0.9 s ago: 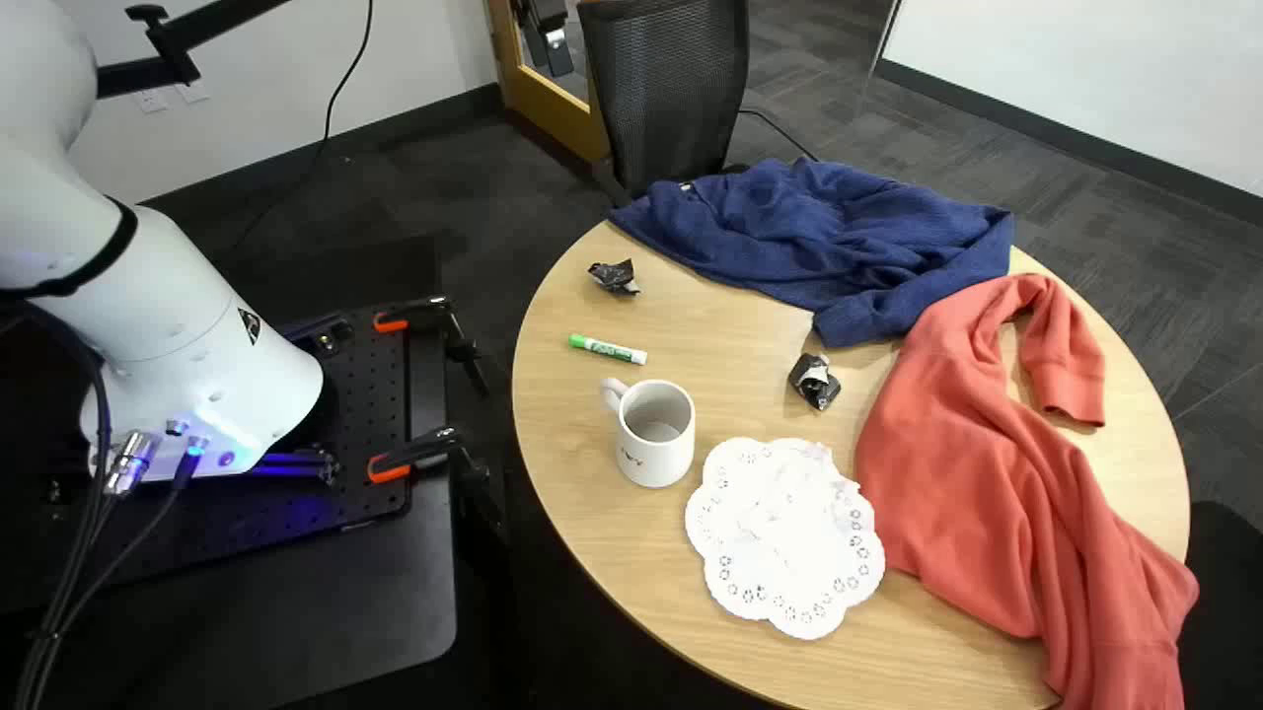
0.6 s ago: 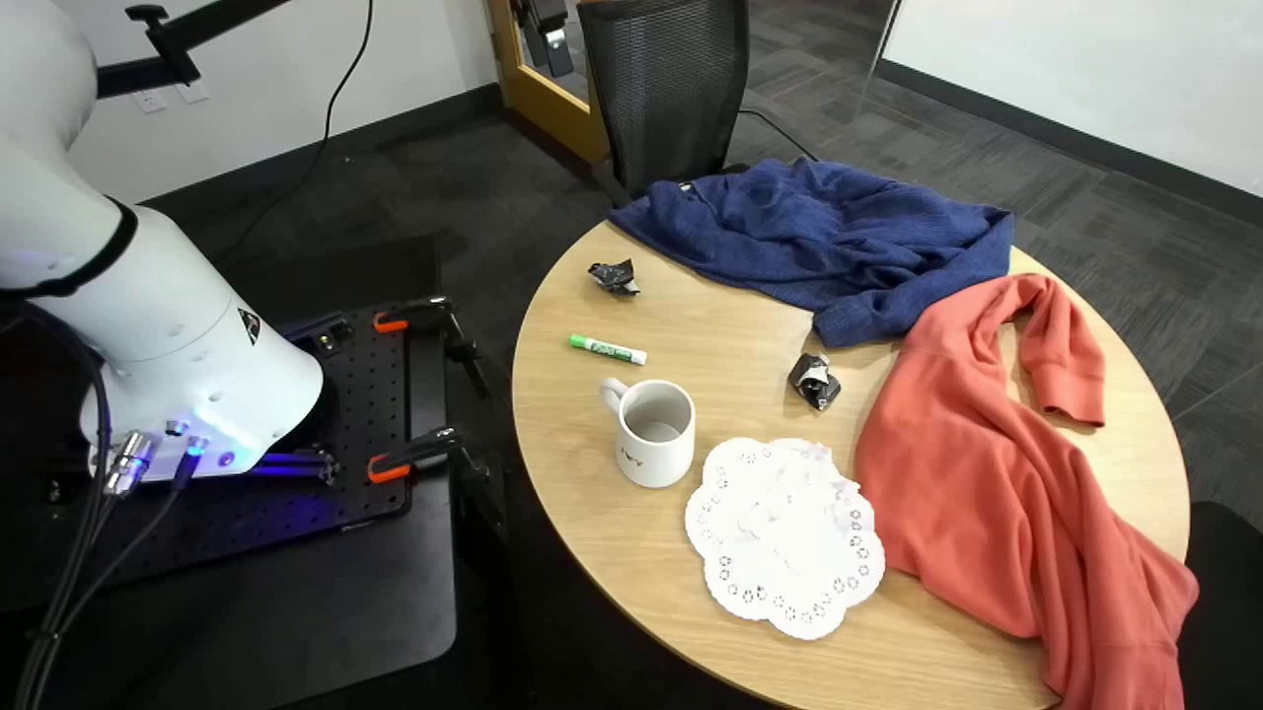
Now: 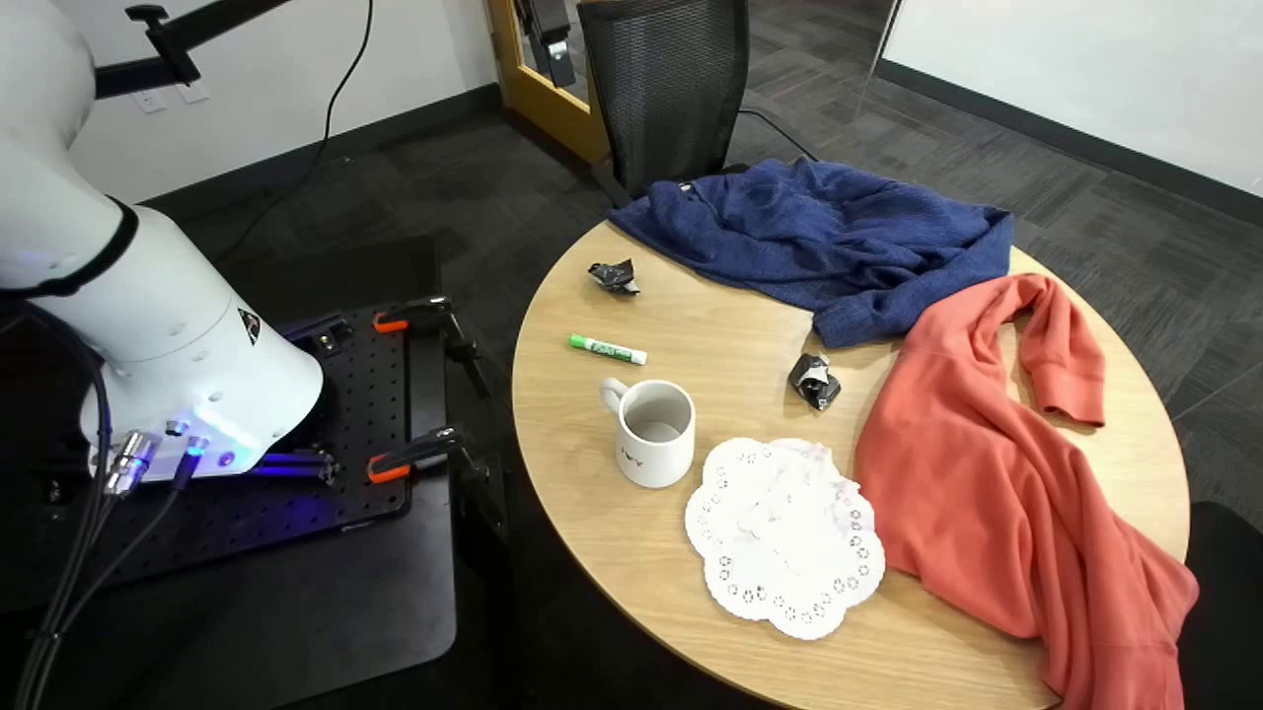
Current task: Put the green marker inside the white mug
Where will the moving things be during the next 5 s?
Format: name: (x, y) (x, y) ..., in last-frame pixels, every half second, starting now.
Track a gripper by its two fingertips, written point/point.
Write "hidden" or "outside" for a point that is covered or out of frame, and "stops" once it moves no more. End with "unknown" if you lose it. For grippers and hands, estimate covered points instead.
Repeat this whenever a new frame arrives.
green marker: (608, 349) (608, 349) (608, 349) (608, 349) (608, 349) (608, 349) (608, 349) (608, 349) (608, 349) (610, 345) (627, 328)
gripper: (568, 83)/(550, 70) (574, 157)/(570, 130) (579, 230)/(585, 193) (572, 281)/(585, 244) (566, 299)/(580, 262) (573, 317)/(590, 280) (598, 336)/(616, 295) (610, 356)/(628, 314) (616, 365)/(631, 330) (626, 355)/(630, 343) (641, 341)/(644, 332)

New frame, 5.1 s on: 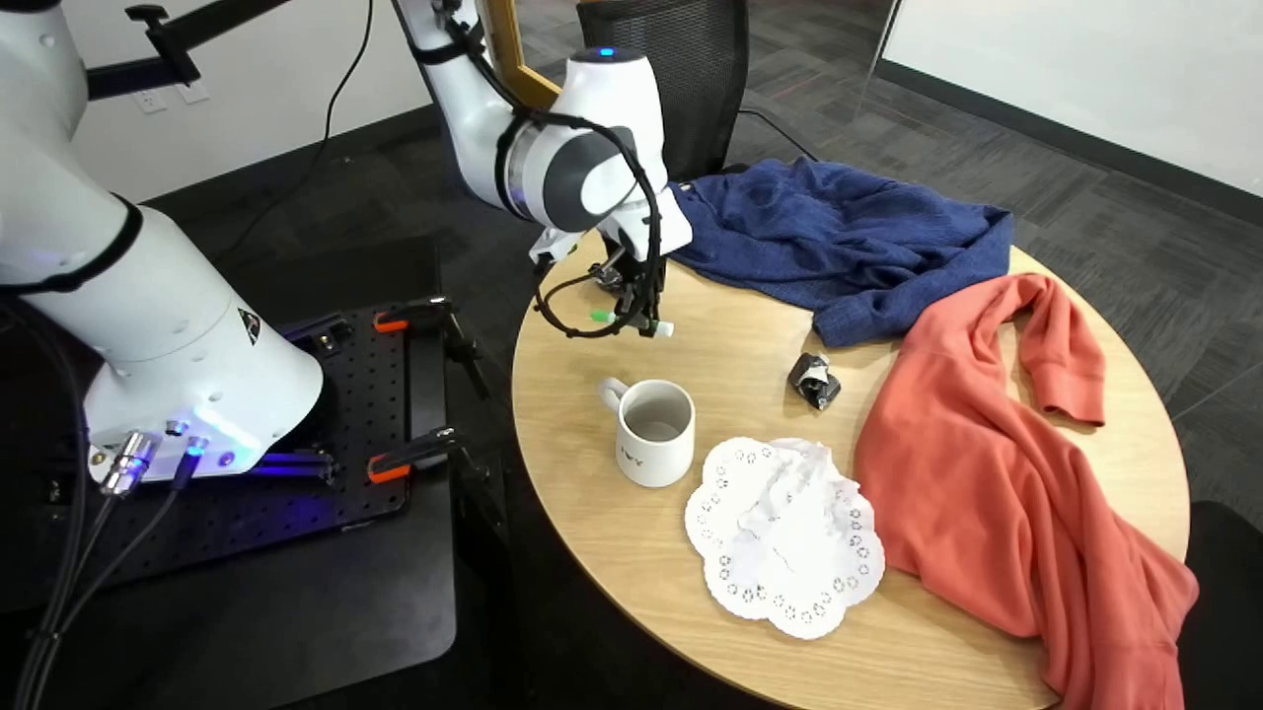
green marker: (634, 321) (672, 295) (681, 288) (672, 288) (668, 293) (666, 312) (667, 340) (669, 367) (669, 388) (663, 412) (653, 430)
gripper: (649, 332)/(653, 323) (690, 304)/(696, 294) (697, 296)/(707, 288) (681, 293)/(694, 288) (675, 299)/(691, 294) (670, 309)/(688, 305) (664, 343)/(682, 339) (670, 370)/(687, 366) (672, 397)/(688, 394) (669, 409)/(685, 406) (651, 406)/(704, 396)

